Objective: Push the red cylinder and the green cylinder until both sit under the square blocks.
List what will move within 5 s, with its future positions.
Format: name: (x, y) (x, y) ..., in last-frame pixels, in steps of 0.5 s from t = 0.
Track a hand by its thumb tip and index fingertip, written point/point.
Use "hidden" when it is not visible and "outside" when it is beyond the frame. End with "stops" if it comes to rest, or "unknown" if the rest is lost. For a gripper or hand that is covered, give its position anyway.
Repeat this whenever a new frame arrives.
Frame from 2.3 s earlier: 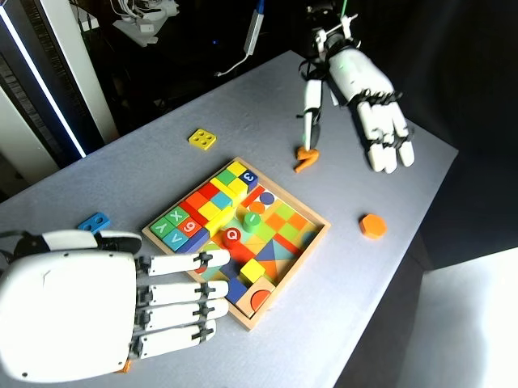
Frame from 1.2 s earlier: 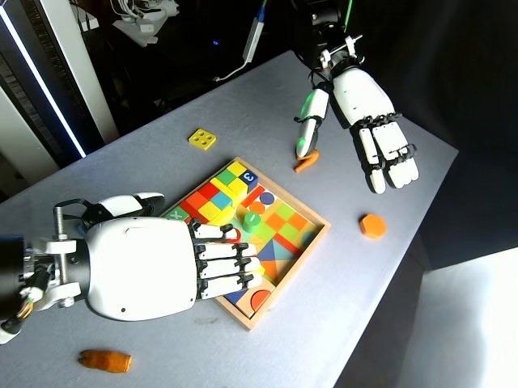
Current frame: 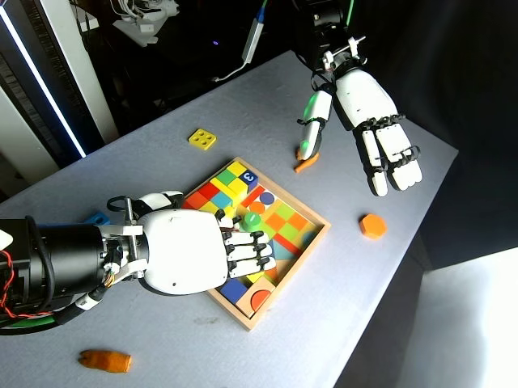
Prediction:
red cylinder with letter Q: hidden hidden (231, 238) (231, 238) (231, 238) (230, 238) (226, 240) (221, 244) (215, 249) (210, 254) (205, 257)
left robot hand: (183, 196)/(239, 221) (184, 199)/(239, 224) (185, 201)/(239, 227) (184, 205)/(238, 230) (184, 205)/(238, 231) (182, 206)/(236, 232) (179, 210)/(231, 235) (174, 214)/(227, 240) (170, 218)/(222, 245) (164, 221)/(216, 250) (158, 223)/(209, 253)

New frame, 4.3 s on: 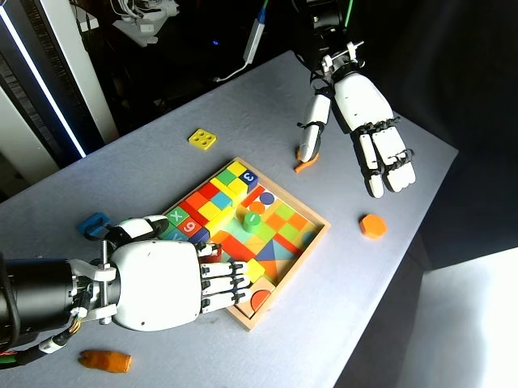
red cylinder with letter Q: (212, 253) (207, 256) (201, 259) (198, 261) (198, 260) (197, 260) (197, 260) (197, 260) hidden hidden (197, 260)
left robot hand: (167, 221)/(219, 249) (161, 222)/(212, 252) (154, 224)/(205, 255) (150, 224)/(201, 257) (148, 222)/(199, 256) (147, 223)/(199, 256) (145, 225)/(199, 256) (154, 210)/(210, 244) (172, 189)/(228, 215) (188, 177)/(243, 199) (200, 176)/(253, 195)
right robot hand: (303, 161)/(378, 196) (304, 161)/(378, 196) (305, 161)/(379, 196) (306, 161)/(379, 195) (307, 160)/(379, 194) (308, 159)/(380, 192) (308, 159)/(379, 192) (309, 160)/(379, 193) (311, 162)/(382, 194) (311, 166)/(383, 198) (311, 171)/(383, 204)

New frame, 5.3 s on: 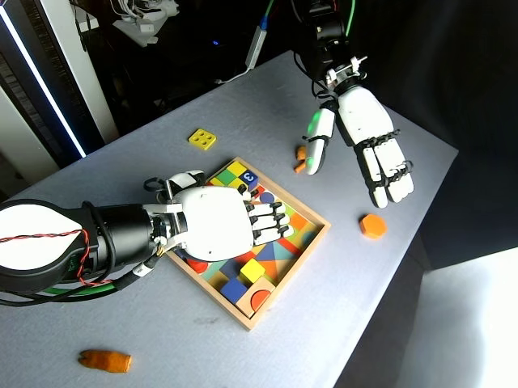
green cylinder with letter I: hidden hidden hidden hidden hidden (251, 223) (248, 223) (240, 226) (233, 228) (229, 230) (228, 230)
left robot hand: (203, 175)/(257, 194) (208, 180)/(260, 199) (213, 186)/(263, 204) (215, 189)/(264, 208) (214, 192)/(263, 212) (214, 195)/(262, 215) (210, 194)/(259, 214) (203, 197)/(252, 217) (194, 203)/(243, 221) (185, 206)/(236, 225) (178, 211)/(225, 232)
right robot hand: (310, 173)/(382, 206) (310, 176)/(381, 208) (311, 178)/(381, 211) (310, 180)/(380, 212) (309, 180)/(378, 213) (308, 180)/(377, 214) (308, 180)/(376, 214) (309, 181)/(376, 214) stops

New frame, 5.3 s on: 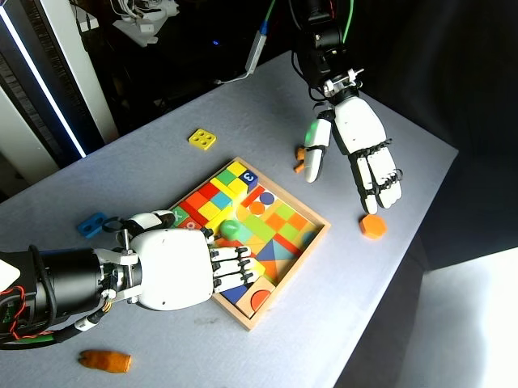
green cylinder with letter I: (230, 230) (232, 229) (234, 228) hidden hidden hidden hidden hidden (227, 230) (224, 233) (220, 235)
left robot hand: (173, 215)/(215, 238) (179, 207)/(224, 229) (184, 199)/(232, 219) (190, 191)/(239, 211) (194, 189)/(242, 208) (196, 193)/(244, 211) (197, 196)/(244, 213) (195, 196)/(243, 215) (192, 199)/(239, 218) (187, 201)/(234, 221) (181, 202)/(230, 224)

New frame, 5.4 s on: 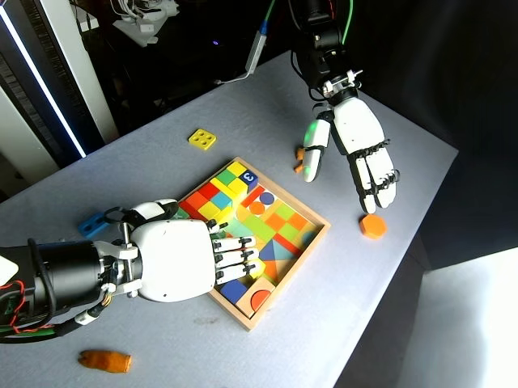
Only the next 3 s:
green cylinder with letter I: (217, 238) (214, 240) (210, 243) (210, 245) stops
left robot hand: (177, 204)/(226, 227) (173, 207)/(222, 231) (168, 210)/(218, 234) (169, 209)/(222, 236) (172, 208)/(228, 238) (157, 215)/(235, 268) (89, 236)/(168, 313)
right robot hand: (308, 180)/(371, 213) (308, 180)/(370, 212) (308, 180)/(369, 212) (308, 180)/(369, 211) (308, 180)/(369, 211) (304, 145)/(377, 174) (307, 73)/(410, 82)

